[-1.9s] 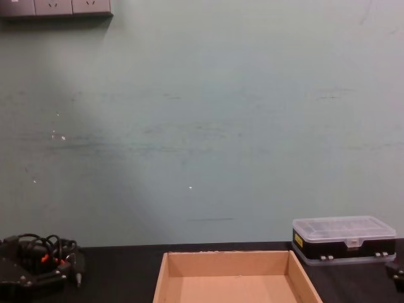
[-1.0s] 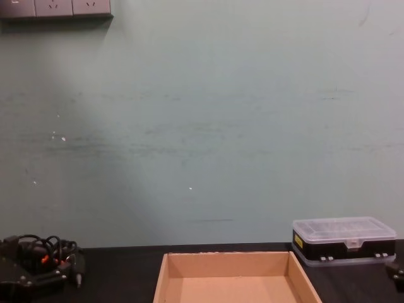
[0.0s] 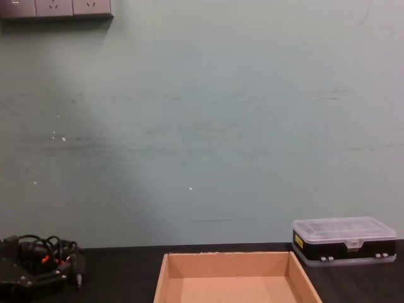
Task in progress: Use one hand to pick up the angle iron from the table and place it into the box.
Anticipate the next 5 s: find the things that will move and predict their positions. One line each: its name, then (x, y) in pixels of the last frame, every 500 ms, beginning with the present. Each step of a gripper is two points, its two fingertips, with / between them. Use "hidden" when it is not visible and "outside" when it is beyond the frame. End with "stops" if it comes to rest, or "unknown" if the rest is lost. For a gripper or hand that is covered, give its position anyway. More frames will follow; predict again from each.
silver slotted angle bracket: hidden hidden hidden hidden hidden hidden hidden (344, 296) (284, 280) (224, 264) (228, 276)
robot's right gripper: outside outside outside outside outside outside outside (356, 253)/(356, 249) (268, 205)/(269, 202) (226, 245)/(227, 242) (230, 262)/(231, 259)

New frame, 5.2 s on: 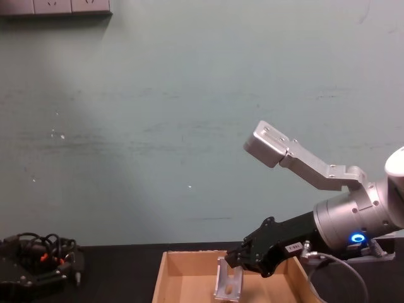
silver slotted angle bracket: (229, 280) (234, 289) stops
robot's right gripper: (230, 261)/(231, 258) (224, 270)/(231, 251) (221, 273)/(234, 238) (264, 285)/(262, 237) outside outside outside outside outside outside (97, 284)/outside

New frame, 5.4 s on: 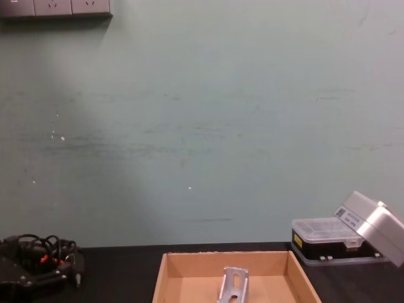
grey metal corner bracket: hidden hidden hidden (257, 294) (260, 271) (269, 267) (271, 272) (266, 281) (261, 291) stops
robot's right gripper: outside outside outside outside (237, 261)/(241, 230) (249, 276)/(255, 248) (252, 294)/(259, 266) (247, 299)/(254, 271) outside/(256, 266) outside/(256, 265) (230, 271)/(235, 228)

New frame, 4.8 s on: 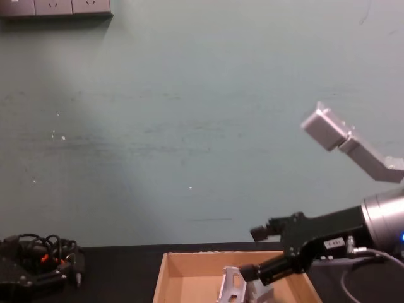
robot's right gripper: (244, 274)/(253, 236) outside/(193, 248) outside outside outside outside outside outside outside outside outside

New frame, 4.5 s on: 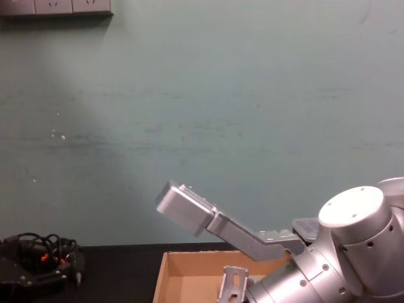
grey metal corner bracket: hidden hidden (150, 283) (181, 272) (210, 272) (211, 288) (209, 297) (208, 302) stops
robot's right gripper: outside outside outside/(119, 299) (156, 278)/(164, 259) (188, 280)/(196, 263) outside/(197, 285) outside/(196, 292) outside/(198, 285) outside/(193, 266) (213, 262)/(228, 216) (282, 248)/(306, 206)

